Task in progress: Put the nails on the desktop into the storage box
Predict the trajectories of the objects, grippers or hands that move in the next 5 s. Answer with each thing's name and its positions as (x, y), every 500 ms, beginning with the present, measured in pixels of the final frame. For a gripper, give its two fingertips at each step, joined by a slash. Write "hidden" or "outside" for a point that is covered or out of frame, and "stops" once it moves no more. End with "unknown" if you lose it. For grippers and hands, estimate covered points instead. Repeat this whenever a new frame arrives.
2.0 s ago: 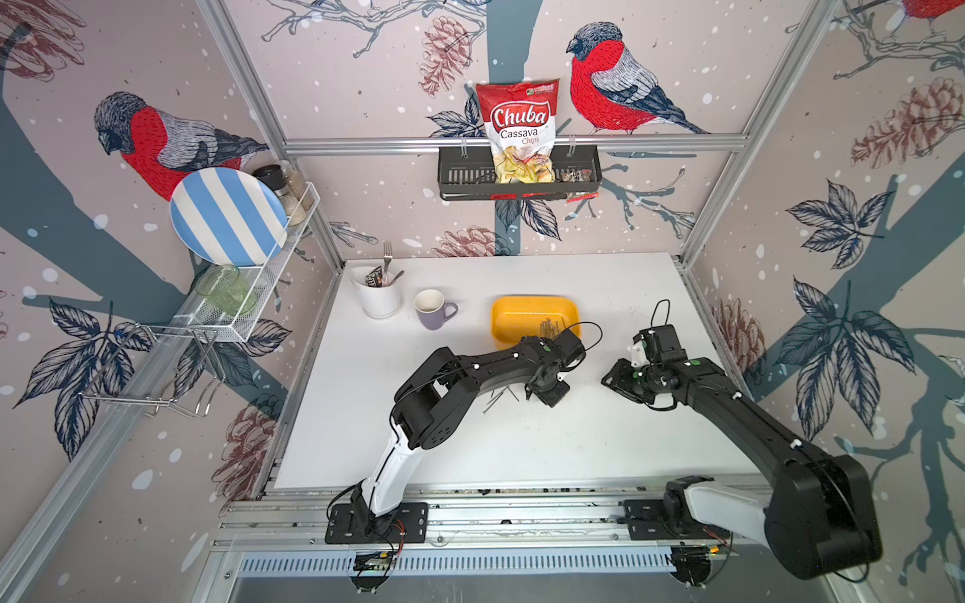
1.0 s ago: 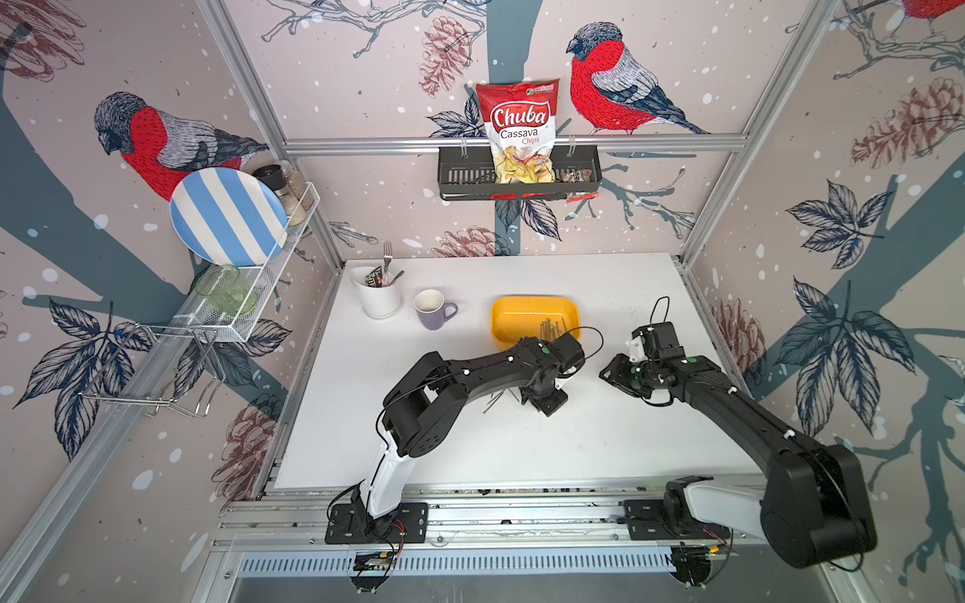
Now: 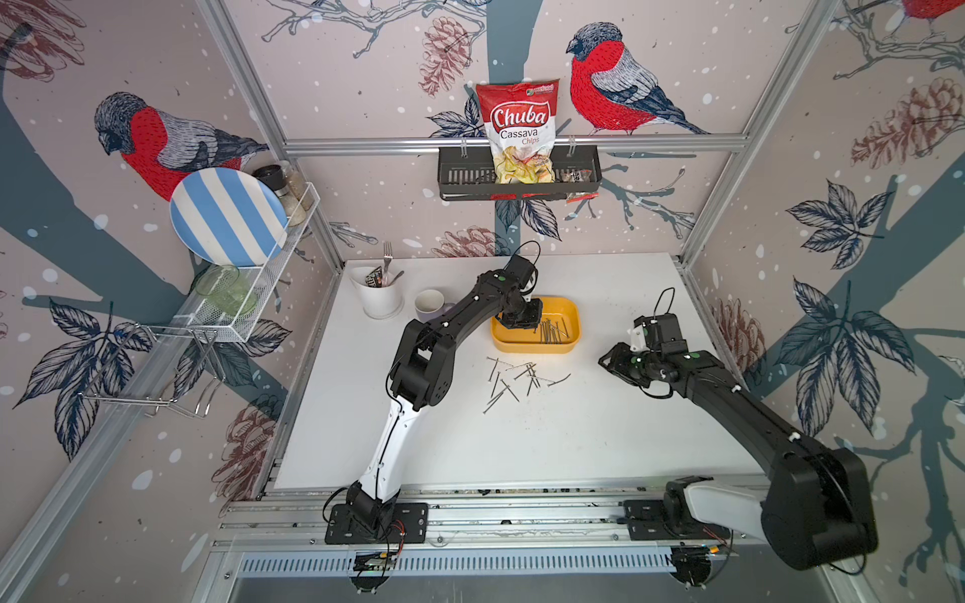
thin steel nail: (508, 330) (511, 334) (513, 335) hidden hidden (546, 333) (546, 333) (546, 333) (546, 333) (546, 333) hidden
thin steel nail: (559, 380) (559, 380) (559, 380) (559, 380) (559, 380) (559, 380) (559, 380) hidden (559, 401) (559, 401) hidden
left gripper: (505, 327)/(510, 327) (505, 335)/(514, 335) (506, 337)/(516, 337) (509, 344)/(514, 339) (506, 351)/(507, 343) (497, 354)/(497, 345) (497, 352)/(497, 343) (498, 351)/(498, 342) (493, 347)/(493, 338) (488, 350)/(488, 341) (483, 353)/(483, 344)
right gripper: (599, 360)/(606, 368) (580, 358)/(587, 366) (566, 363)/(574, 370) (565, 377)/(572, 383) (562, 385)/(570, 390) (558, 384)/(566, 389) (557, 389)/(565, 393) (559, 401)/(567, 404) (563, 383)/(576, 391) (552, 398)/(565, 402) (547, 404)/(558, 406)

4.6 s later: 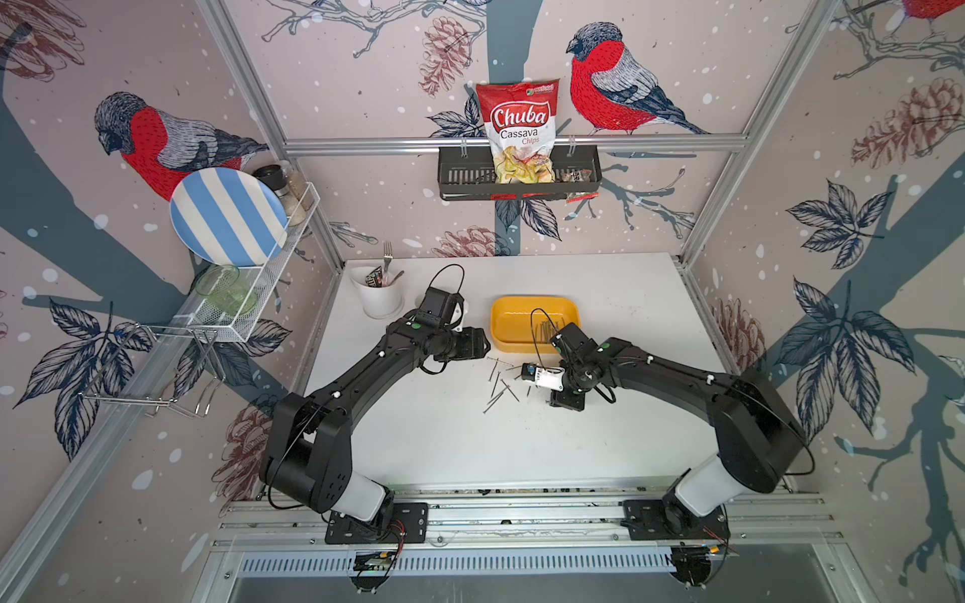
thin steel nail: (559, 401) hidden hidden hidden hidden (550, 331) stops
left gripper: (487, 351)/(487, 342) (482, 353)/(482, 344) (478, 354)/(478, 345) (477, 354)/(477, 345) (477, 352)/(477, 343) (475, 354)/(475, 345) (471, 370)/(471, 361) (478, 384)/(478, 375) (484, 378)/(488, 370) (464, 378)/(477, 375) (469, 381)/(480, 377)
right gripper: (549, 403)/(562, 406) (546, 404)/(557, 406) (544, 405)/(553, 406) (544, 396)/(550, 398) (541, 362)/(547, 366) (543, 325)/(549, 329) (548, 322)/(554, 327) (555, 317)/(563, 325) (555, 312)/(567, 330) stops

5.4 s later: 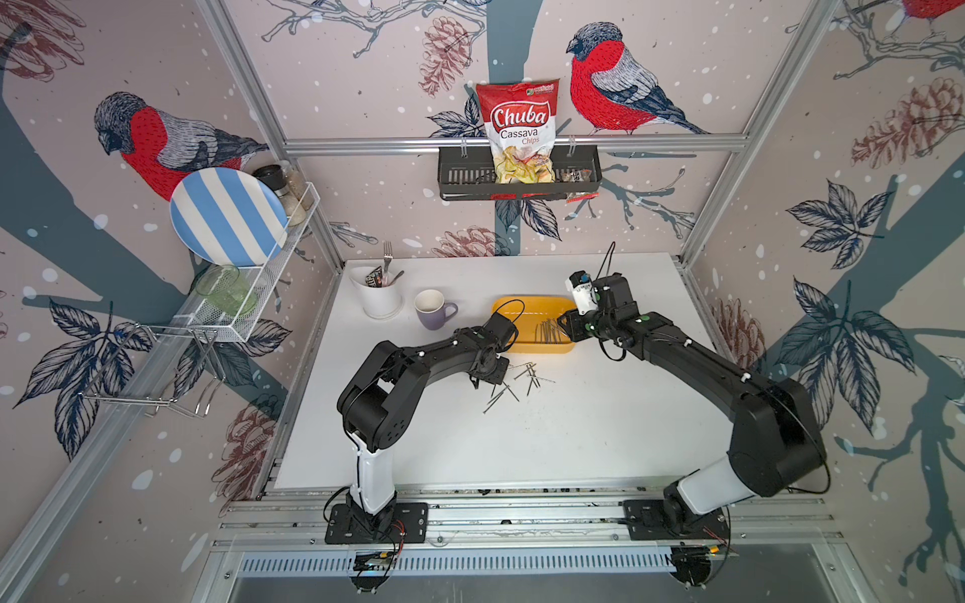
left gripper: (475, 387)/(482, 378) (481, 390)/(485, 381) (481, 390)/(485, 383) (471, 399)/(477, 398) (462, 390)/(473, 391) (457, 402)/(470, 403) (459, 419)/(470, 420) (461, 421)/(468, 421) (461, 421)/(467, 421) (471, 383)/(476, 382) (496, 345)/(500, 344)

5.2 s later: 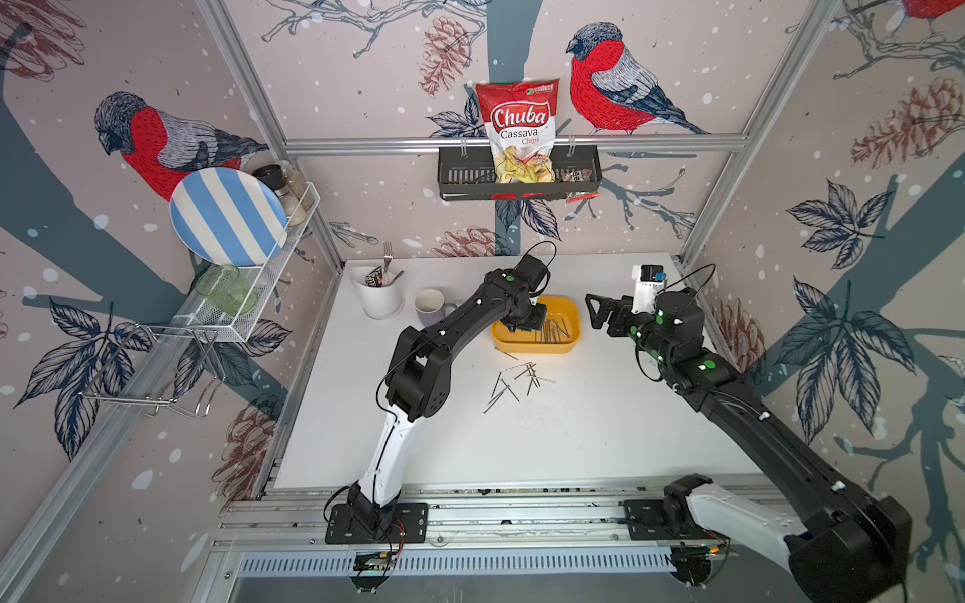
thin steel nail: (541, 378) (541, 378) (541, 378) (541, 378) hidden hidden hidden hidden hidden hidden (559, 331)
left gripper: (510, 330)/(514, 329) (514, 332)/(522, 332) (510, 331)/(521, 331) (477, 334)/(487, 330) (458, 348)/(467, 342) (455, 349)/(464, 344) (454, 353)/(463, 347) (452, 356)/(461, 351) (450, 362)/(460, 358) (448, 369)/(458, 364) (446, 376)/(456, 372)
right gripper: (587, 297)/(594, 326) (582, 309)/(592, 337) (570, 329)/(581, 354) (538, 372)/(551, 384) (535, 383)/(545, 392) (537, 381)/(545, 390) (537, 381)/(544, 388) (537, 381)/(543, 386) (545, 361)/(550, 365) (553, 340)/(558, 345) (559, 324)/(563, 329)

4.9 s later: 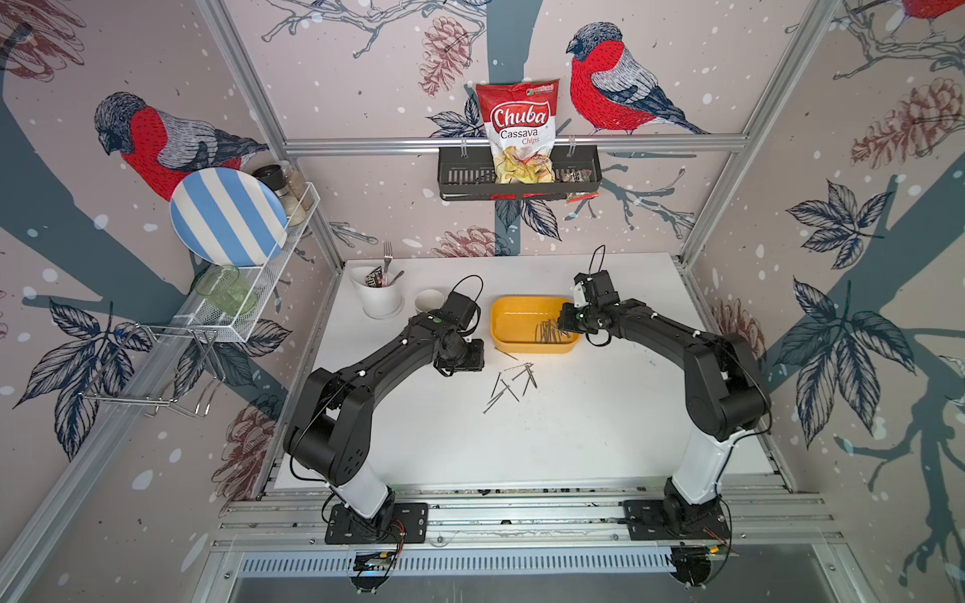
thin steel nail: (495, 384) (495, 384) (495, 384) (493, 383) (492, 382) (490, 381) (483, 388) (477, 395) (477, 395) (475, 394) hidden
left gripper: (446, 374)/(457, 369) (443, 386)/(454, 381) (463, 389)/(473, 386) (466, 389)/(475, 385) (469, 389)/(476, 385) (472, 389)/(478, 384) (470, 386)/(479, 384) (467, 383)/(480, 383) (470, 390)/(480, 390) (471, 393)/(478, 393) (478, 378)/(484, 378)

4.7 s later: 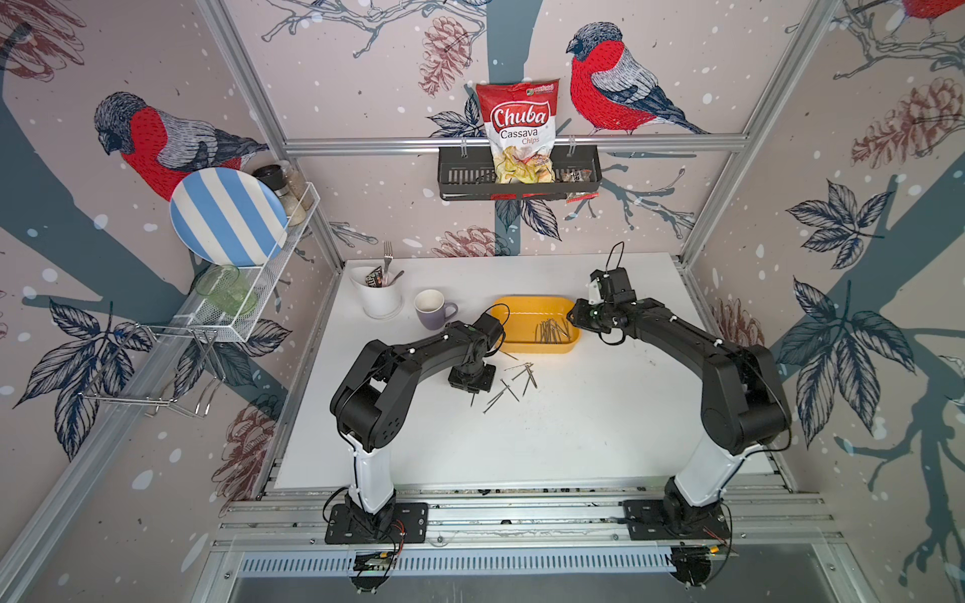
thin steel nail: (473, 393) hidden hidden hidden hidden (534, 332) (535, 332) hidden hidden hidden hidden
left gripper: (470, 392)/(477, 392) (482, 369)/(489, 369) (495, 347)/(501, 347) (507, 324)/(513, 324) (509, 329)/(516, 329) (509, 322)/(521, 323) (490, 323)/(502, 320) (467, 356)/(478, 352) (447, 385)/(458, 381) (444, 390)/(454, 385) (442, 393)/(453, 388)
right gripper: (568, 315)/(576, 326) (575, 314)/(583, 327) (582, 313)/(590, 329) (588, 312)/(597, 330) (572, 322)/(584, 341) (560, 333)/(572, 349) (552, 344)/(564, 359) (539, 362)/(549, 375) (528, 377)/(537, 387) stops

